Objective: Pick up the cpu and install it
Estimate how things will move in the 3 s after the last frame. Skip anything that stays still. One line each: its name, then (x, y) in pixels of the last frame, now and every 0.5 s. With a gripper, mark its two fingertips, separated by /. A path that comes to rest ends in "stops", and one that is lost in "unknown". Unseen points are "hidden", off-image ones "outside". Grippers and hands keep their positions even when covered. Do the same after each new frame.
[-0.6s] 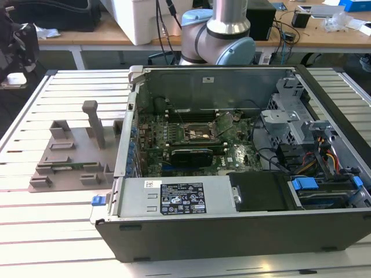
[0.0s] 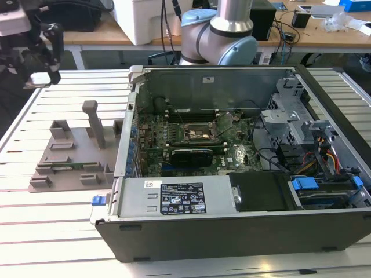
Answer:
silver square CPU: (38, 80) (59, 80) (79, 80) (96, 80) (109, 80) (119, 81) (126, 81)
gripper: (54, 82)/(29, 84) (74, 82)/(49, 83) (93, 82)/(69, 84) (110, 83)/(86, 84) (122, 83)/(99, 84) (131, 84)/(108, 85) (141, 84)/(118, 85)

